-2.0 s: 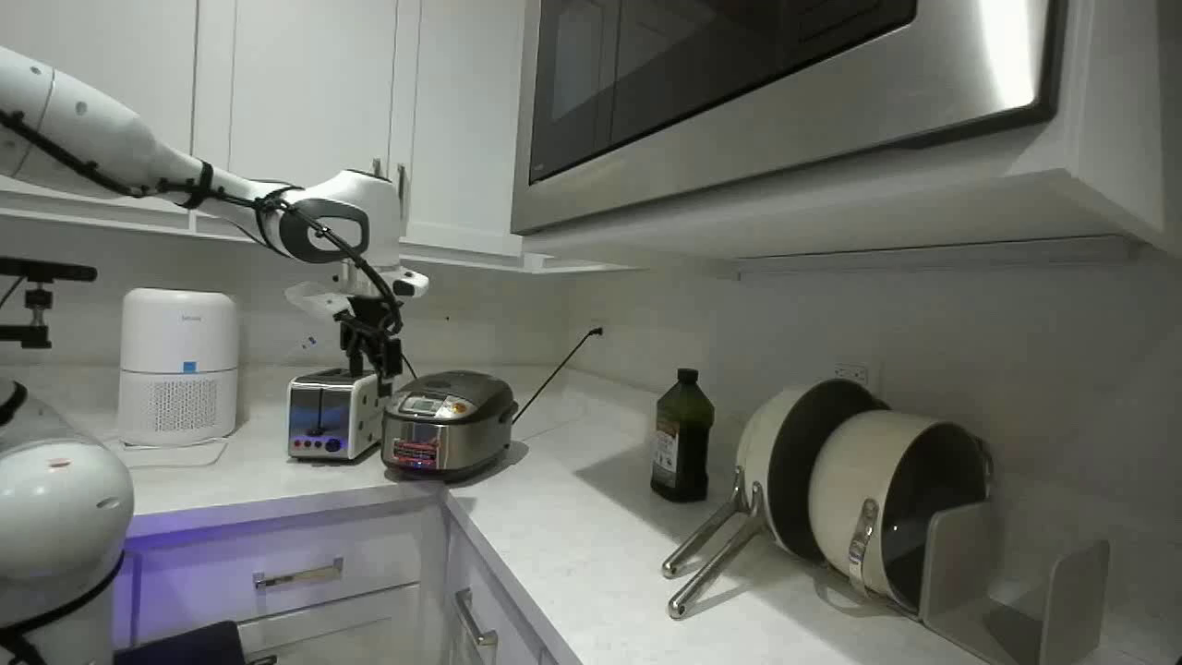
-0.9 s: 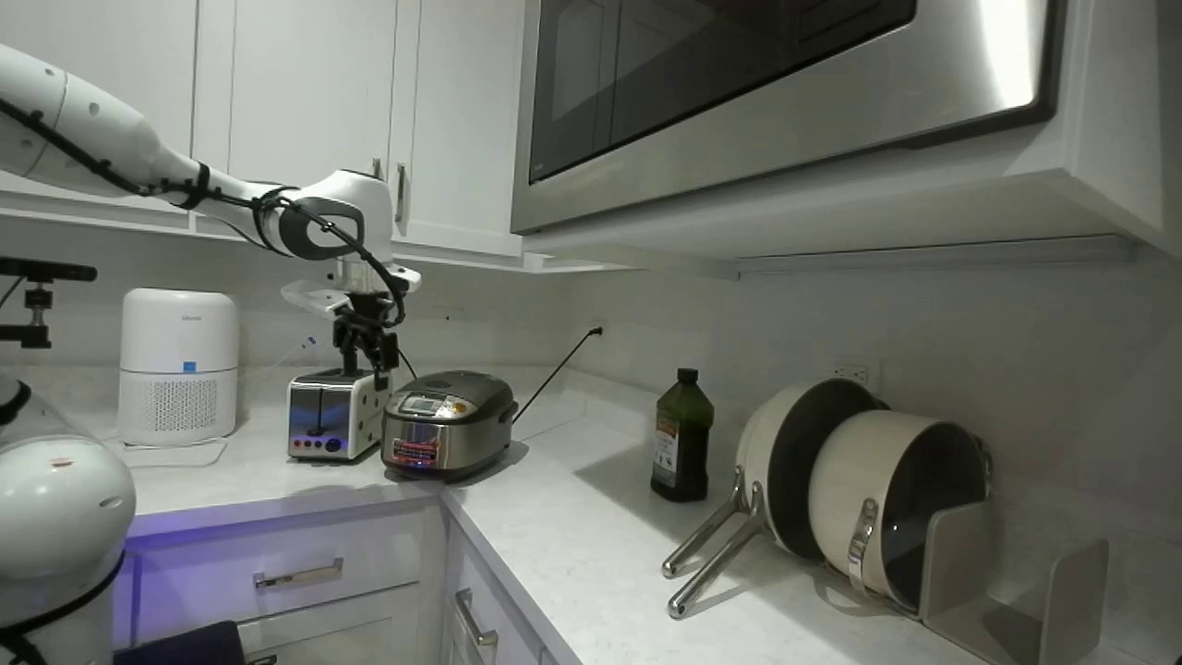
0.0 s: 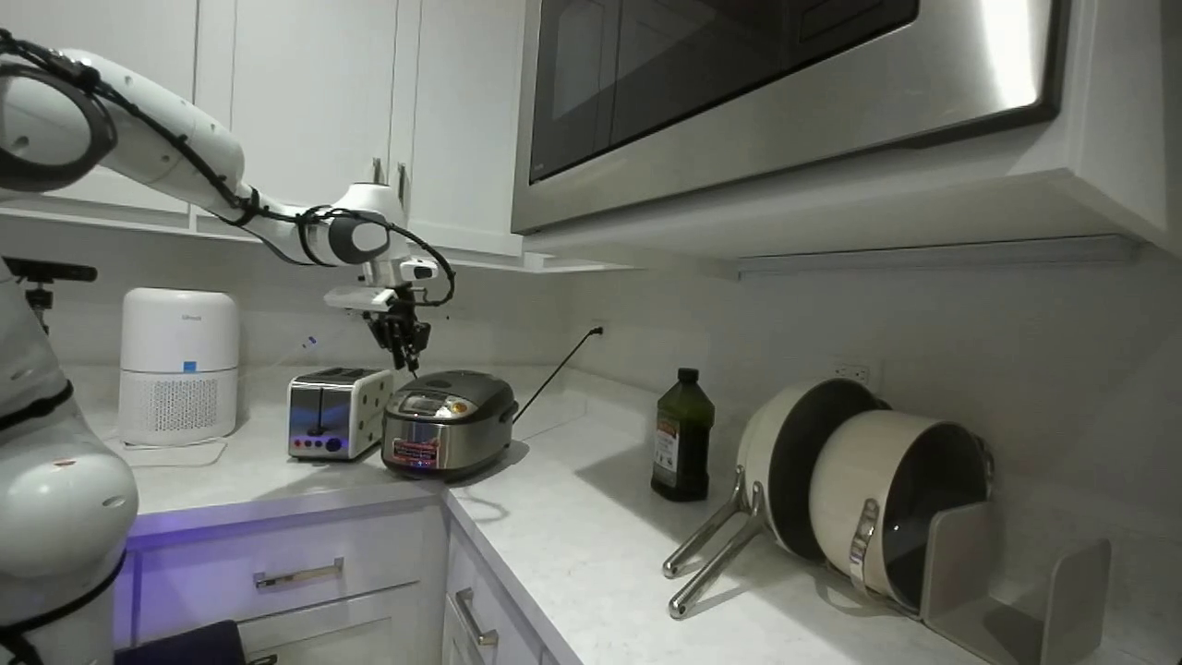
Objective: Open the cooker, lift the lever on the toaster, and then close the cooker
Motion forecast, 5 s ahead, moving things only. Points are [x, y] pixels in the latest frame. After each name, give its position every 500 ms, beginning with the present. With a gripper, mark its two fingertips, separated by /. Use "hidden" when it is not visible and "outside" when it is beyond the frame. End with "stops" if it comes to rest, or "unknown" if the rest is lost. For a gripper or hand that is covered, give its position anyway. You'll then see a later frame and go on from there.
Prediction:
black rice cooker lid: [458, 386] [458, 386] [459, 386] [460, 384] [461, 377] [462, 369] [466, 359] stops
gripper: [414, 369]/[401, 368] [427, 370]/[427, 370] [435, 380]/[435, 380] [438, 380]/[437, 380] [438, 374]/[438, 374] [440, 343]/[440, 343] [428, 320]/[428, 320] [426, 306]/[426, 306] [403, 305]/[403, 305] [381, 316]/[381, 316] [363, 320]/[357, 318]

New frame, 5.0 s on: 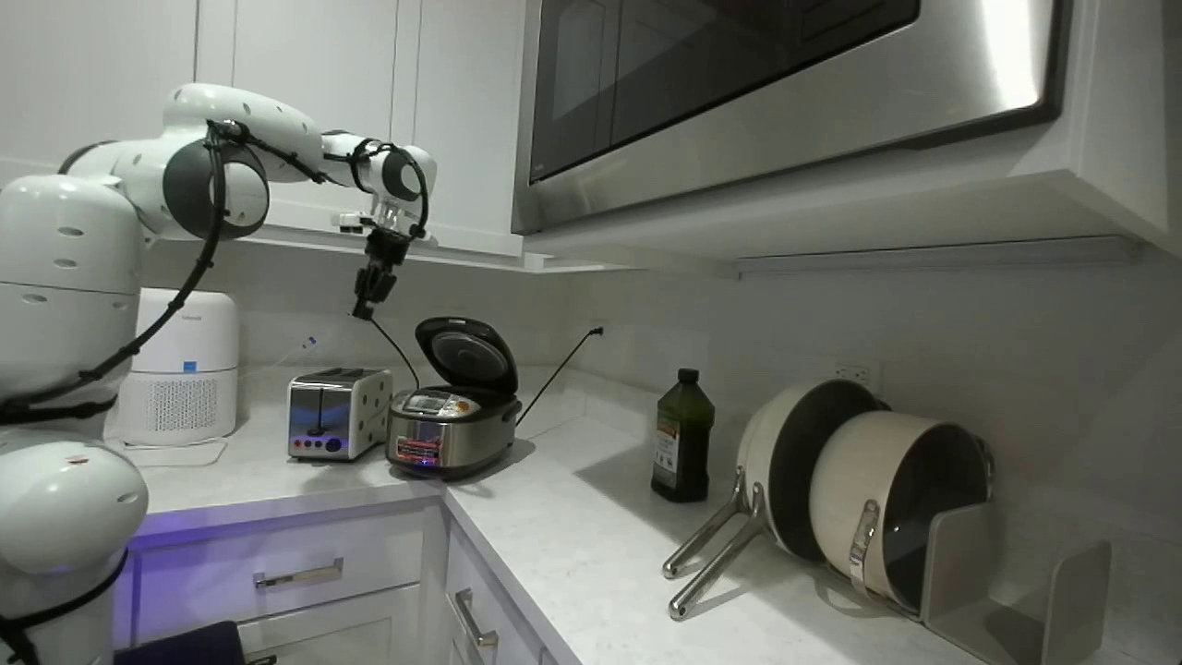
gripper: [363, 320]/[357, 318] [361, 306]/[342, 300] [342, 336]/[310, 328] [322, 389]/[282, 377] [285, 423]/[241, 405] [257, 448]/[207, 432] [255, 438]/[201, 426] [277, 446]/[226, 438] [278, 456]/[255, 452] [279, 447]/[279, 447] [288, 446]/[287, 446]

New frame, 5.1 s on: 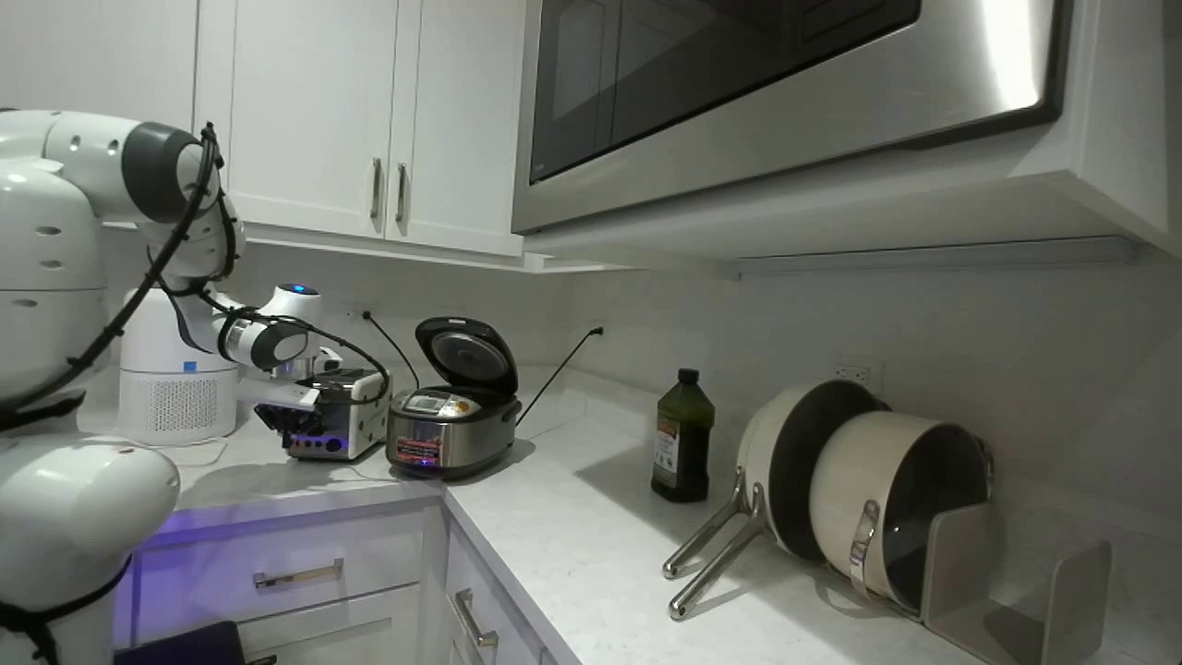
black toaster lever: [316, 430] [316, 430] [316, 429] [316, 418] [316, 403] stops
gripper: [289, 446]/[289, 446] [294, 445]/[293, 445] [290, 446]/[290, 446] [289, 447]/[288, 447] [291, 439]/[290, 439] [288, 430]/[288, 430] [289, 411]/[288, 411] [315, 396]/[315, 396] [325, 383]/[324, 383] [339, 368]/[339, 368] [345, 368]/[335, 362]

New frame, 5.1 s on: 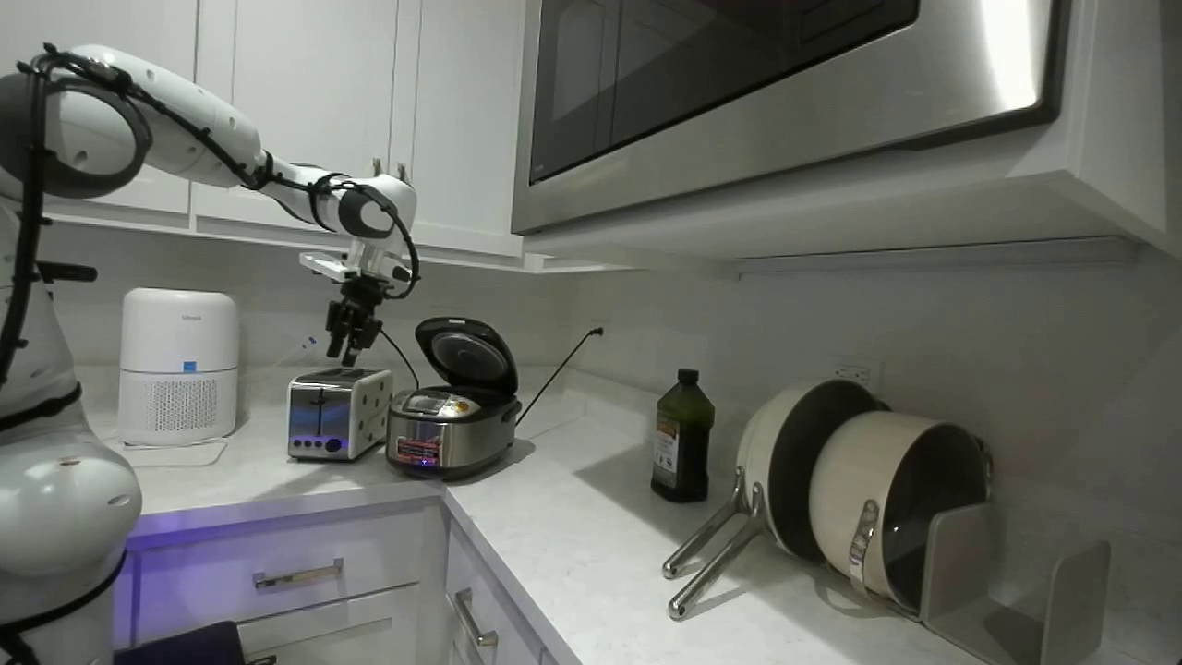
gripper: [348, 366]/[333, 358] [359, 342]/[333, 329] [365, 308]/[336, 298] [377, 298]/[342, 295] [389, 288]/[353, 291] [421, 280]/[388, 286] [451, 281]/[420, 286] [472, 288]/[442, 293] [490, 303]/[464, 305] [486, 310]/[477, 311] [476, 312]/[476, 312]

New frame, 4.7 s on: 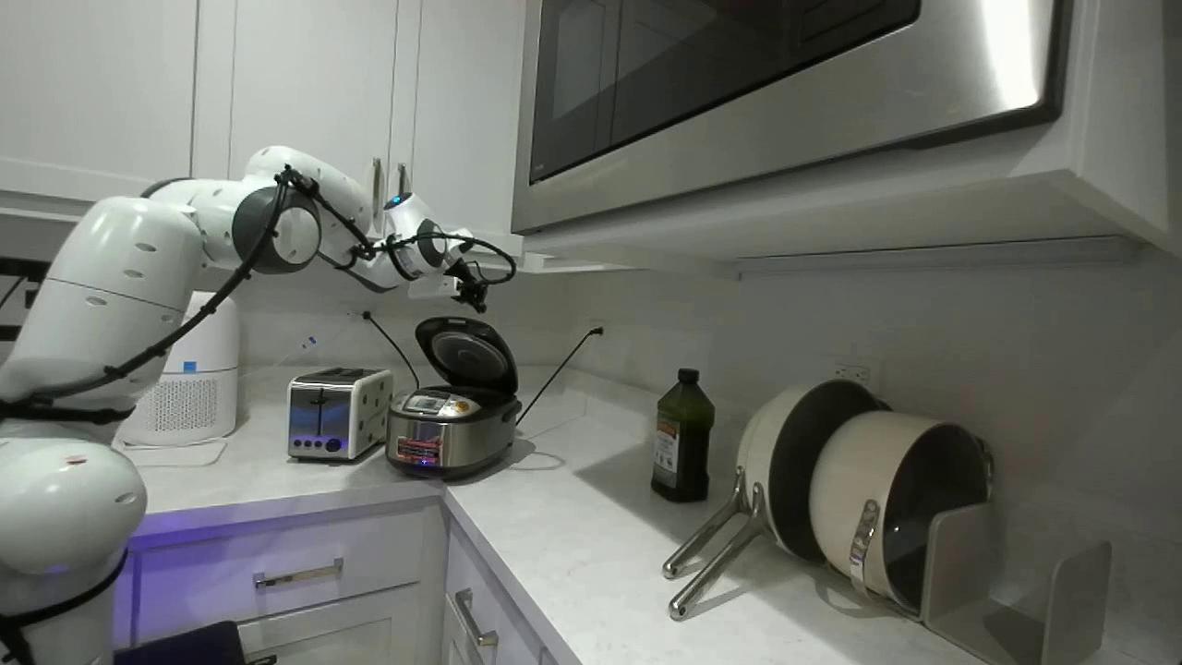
black rice cooker lid: [467, 355] [467, 357] [466, 359] [465, 362] [462, 370] [460, 380] stops
gripper: [483, 310]/[480, 310] [473, 315]/[473, 315] [467, 328]/[466, 328] [462, 337]/[461, 337] [457, 348]/[456, 348] [451, 363]/[451, 363] [448, 374]/[448, 374] [448, 374]/[448, 374] [448, 374]/[448, 374] [448, 374]/[447, 374] [443, 375]/[430, 371]

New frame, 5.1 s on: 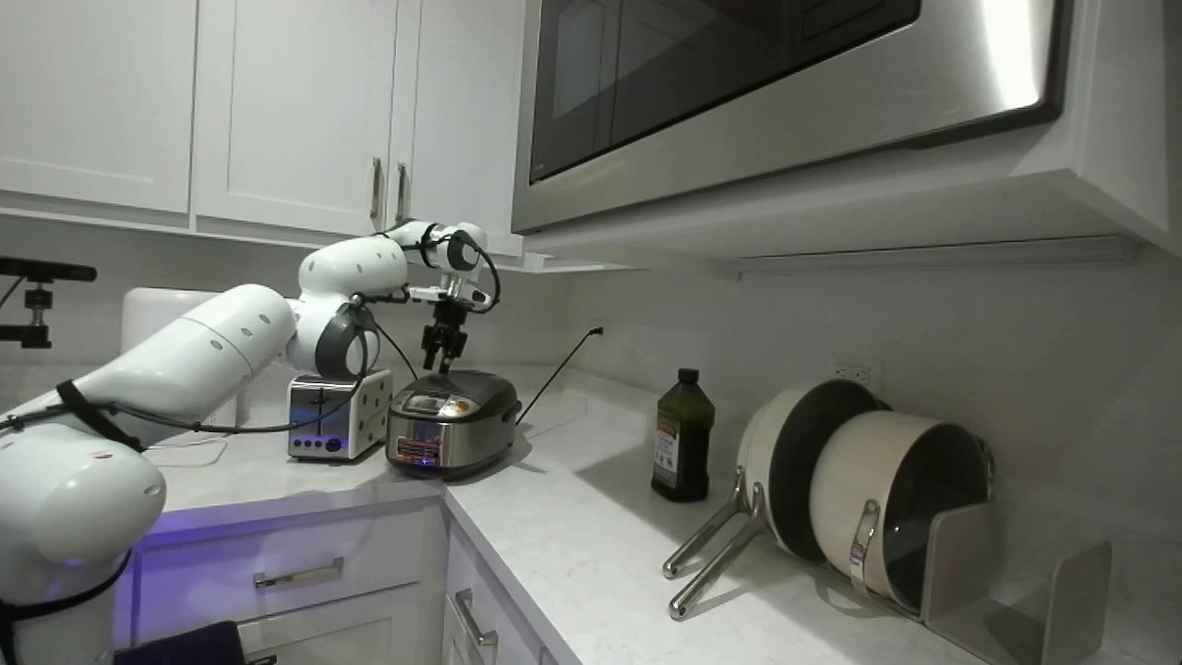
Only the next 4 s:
gripper: [442, 375]/[427, 370] [438, 359]/[416, 354] [431, 333]/[410, 328] [424, 315]/[403, 309] [420, 292]/[399, 287] [411, 279]/[388, 272] [401, 264]/[377, 258] [382, 236]/[357, 231] [383, 237]/[358, 232]

